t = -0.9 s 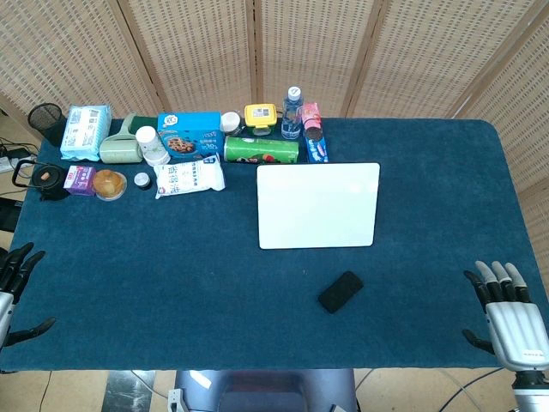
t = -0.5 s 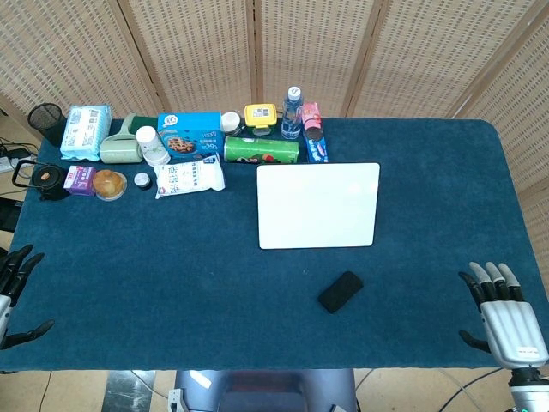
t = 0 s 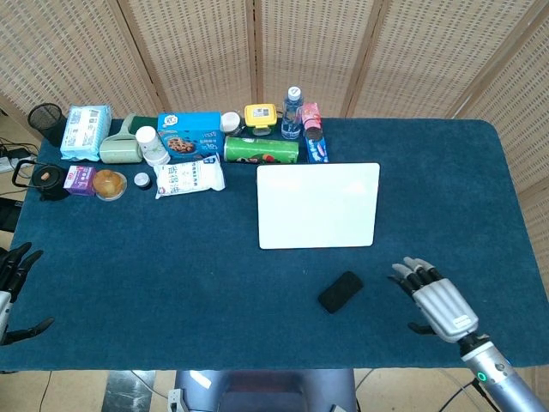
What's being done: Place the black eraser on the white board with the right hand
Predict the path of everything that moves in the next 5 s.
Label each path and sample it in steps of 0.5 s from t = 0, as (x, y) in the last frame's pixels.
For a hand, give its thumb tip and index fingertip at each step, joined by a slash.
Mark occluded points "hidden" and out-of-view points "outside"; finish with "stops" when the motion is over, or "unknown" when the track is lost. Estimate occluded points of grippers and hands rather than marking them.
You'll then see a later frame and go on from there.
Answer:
black eraser: (341, 292) (341, 292) (341, 292) (338, 291) (341, 257) (326, 214) (320, 202) stops
left robot hand: (53, 318)/(43, 251) (50, 318)/(36, 250) (46, 318)/(32, 249) (46, 318)/(31, 249) (47, 318)/(33, 250) (48, 319)/(35, 251) (45, 319)/(31, 250) (42, 317)/(27, 248) (44, 318)/(29, 249) stops
right robot hand: (408, 325)/(388, 276) (356, 324)/(335, 287) (346, 312)/(325, 281) (337, 308)/(324, 282) (337, 275)/(331, 250) (322, 230)/(312, 209) (314, 217)/(305, 195) (311, 219)/(301, 185) (307, 219)/(294, 173) (379, 253)/(377, 201) (422, 274)/(427, 217)

